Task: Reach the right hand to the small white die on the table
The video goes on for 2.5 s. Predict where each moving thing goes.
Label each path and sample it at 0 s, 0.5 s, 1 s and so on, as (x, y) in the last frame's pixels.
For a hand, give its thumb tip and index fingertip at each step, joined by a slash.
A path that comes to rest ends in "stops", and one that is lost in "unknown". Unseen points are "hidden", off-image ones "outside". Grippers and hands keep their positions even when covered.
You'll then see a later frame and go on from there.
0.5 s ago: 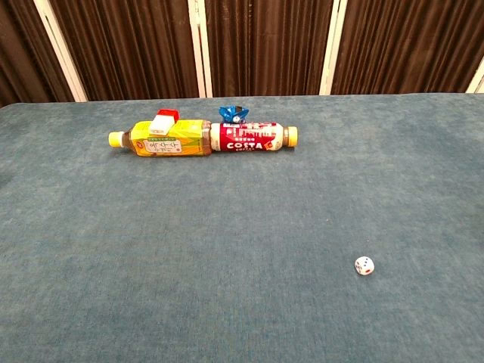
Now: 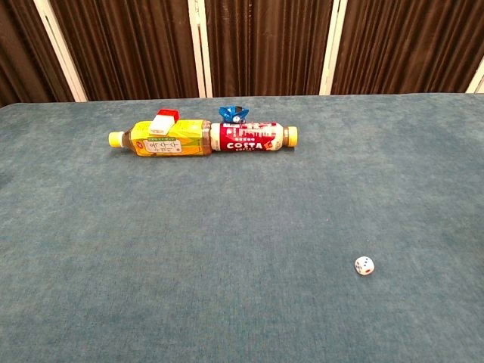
small white die: (365, 265) (365, 265) (365, 265) (365, 265) (368, 264) (374, 261)
robot hand: outside (445, 267)/(373, 216) (449, 296)/(376, 247) (440, 306)/(366, 258) (444, 303)/(372, 257) (452, 296)/(381, 250)

